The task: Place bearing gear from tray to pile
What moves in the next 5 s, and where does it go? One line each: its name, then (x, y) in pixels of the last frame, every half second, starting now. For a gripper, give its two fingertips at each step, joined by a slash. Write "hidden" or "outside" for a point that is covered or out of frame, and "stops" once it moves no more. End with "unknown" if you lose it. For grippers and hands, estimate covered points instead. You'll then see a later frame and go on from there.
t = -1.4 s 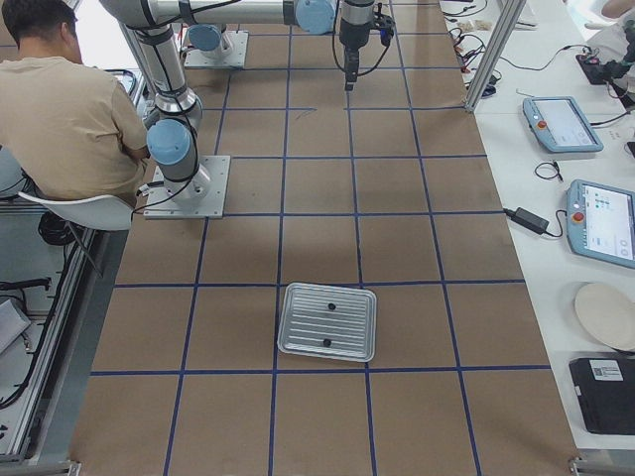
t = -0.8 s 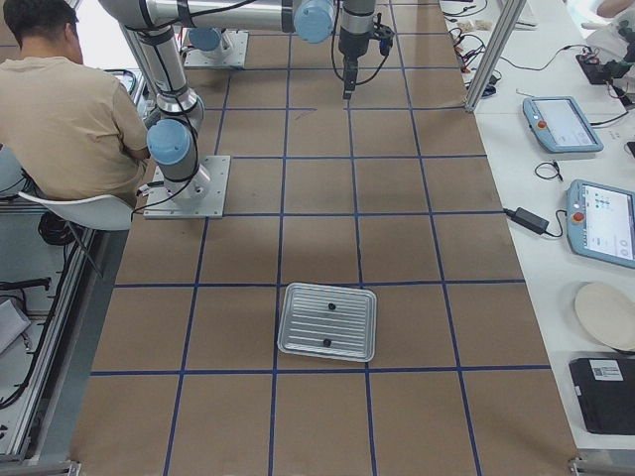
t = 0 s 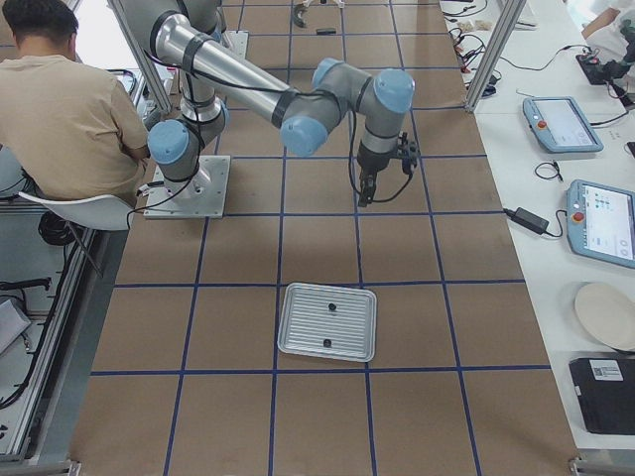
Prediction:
small black bearing gear: (331, 306) hidden hidden hidden hidden hidden hidden hidden hidden (334, 318) (342, 273)
robot's right gripper: (364, 180)/(362, 205) (357, 249)/(352, 277) (341, 283)/(334, 310) (328, 293)/(322, 314) (327, 302)/(324, 315) (329, 303)/(325, 317) (330, 304)/(326, 318) (333, 303)/(329, 317) (336, 303)/(332, 317) (336, 304)/(334, 315) (337, 302)/(336, 306)

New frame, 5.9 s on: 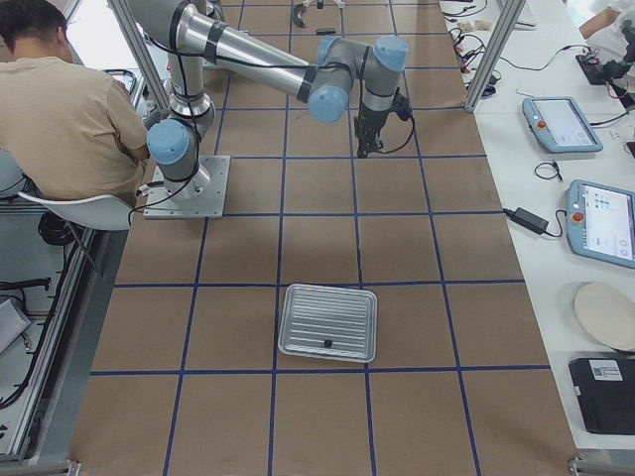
small black bearing gear: (362, 156) (348, 105) (335, 96) hidden hidden hidden hidden hidden (324, 104) (330, 97) (336, 88)
robot's left gripper: outside/(320, 10) outside/(320, 11) outside/(320, 11) outside/(320, 11) (318, 2)/(319, 13) (320, 17)/(321, 29) (325, 47)/(324, 61) (328, 78)/(326, 92) (327, 93)/(324, 105) (327, 100)/(325, 105) (332, 95)/(330, 99)
robot's right gripper: (361, 151)/(363, 155) (345, 100)/(347, 102) (334, 96)/(335, 98) (327, 96)/(336, 106) (343, 97)/(357, 111) (362, 132)/(372, 150) (375, 186)/(381, 208) (359, 241)/(367, 268) (343, 277)/(364, 302) (330, 313)/(360, 329) (321, 328)/(351, 336)

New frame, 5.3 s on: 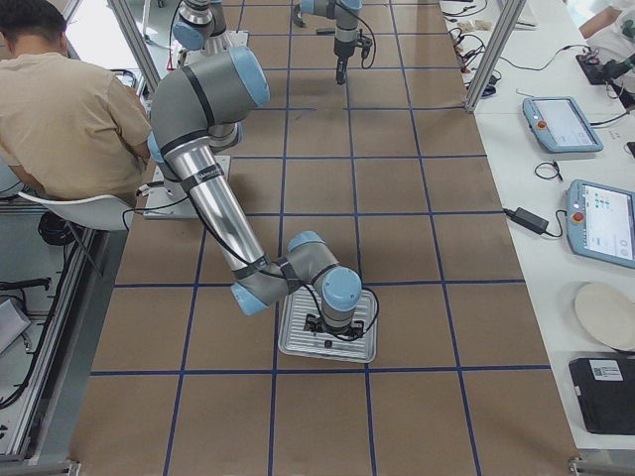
small black bearing gear: (340, 82) (338, 58) (335, 34) (332, 10) hidden hidden hidden hidden hidden hidden hidden
small black bearing gear: (328, 344) (328, 344) (328, 344) (328, 344) (348, 300) (367, 256) (362, 203) (350, 149) (339, 98) (334, 98) (329, 97)
robot's left gripper: (340, 80)/(339, 85) (349, 45)/(348, 49) (342, 22)/(341, 26) (331, 10)/(331, 13) (322, 11)/(321, 14) (320, 17)/(320, 20) (320, 19)/(320, 22) (321, 17)/(320, 22) (327, 7)/(324, 16) (334, 3)/(330, 12) (339, 10)/(333, 19)
robot's right gripper: (317, 333)/(349, 338) (315, 338)/(347, 343) (316, 341)/(342, 345) (322, 344)/(331, 346) (322, 326)/(330, 329) (360, 260)/(367, 263) (381, 187)/(387, 190) (366, 125)/(370, 129) (336, 95)/(338, 99) (329, 92)/(330, 97) (350, 85)/(352, 102)

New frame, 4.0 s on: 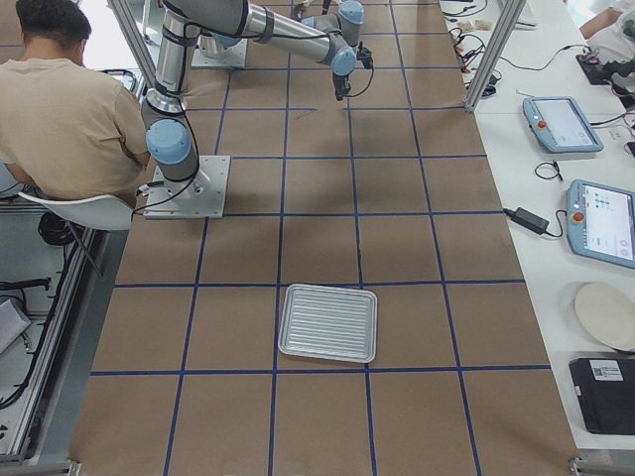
small black bearing gear: (339, 98) (334, 98) (329, 97) (328, 97) (328, 97) (328, 97) (328, 98) (327, 100) (327, 96) hidden hidden
robot's left gripper: (326, 7)/(323, 16) (333, 3)/(329, 12) (339, 9)/(333, 18) (342, 29)/(335, 40) (338, 49)/(332, 62) (336, 68)/(332, 82) (335, 84)/(330, 98) (330, 92)/(327, 103) (328, 94)/(326, 99) (339, 72)/(338, 77) (339, 31)/(339, 36)
robot's right gripper: (337, 96)/(339, 100) (328, 92)/(329, 97) (349, 86)/(351, 102) (355, 73)/(358, 92) (347, 64)/(353, 82) (334, 53)/(341, 72) (342, 56)/(346, 75) (343, 61)/(347, 80) stops

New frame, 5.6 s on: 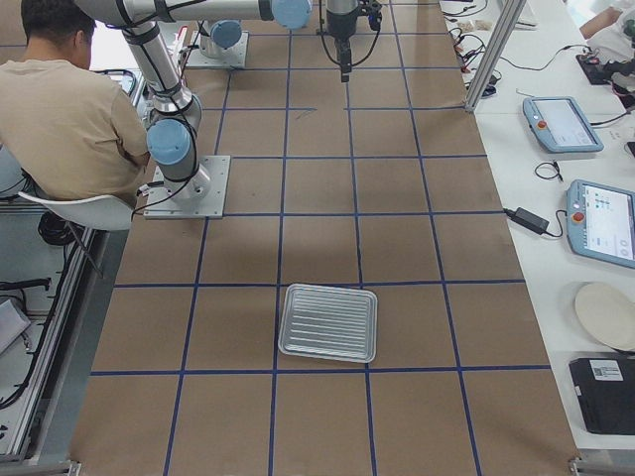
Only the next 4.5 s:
robot's left gripper: (329, 7)/(328, 10) (325, 6)/(324, 9) (325, 11)/(323, 14) (324, 14)/(322, 17) (321, 17)/(320, 20) (321, 14)/(319, 19) (326, 4)/(323, 11) outside/(333, 3) outside/(338, 2) outside/(332, 4)

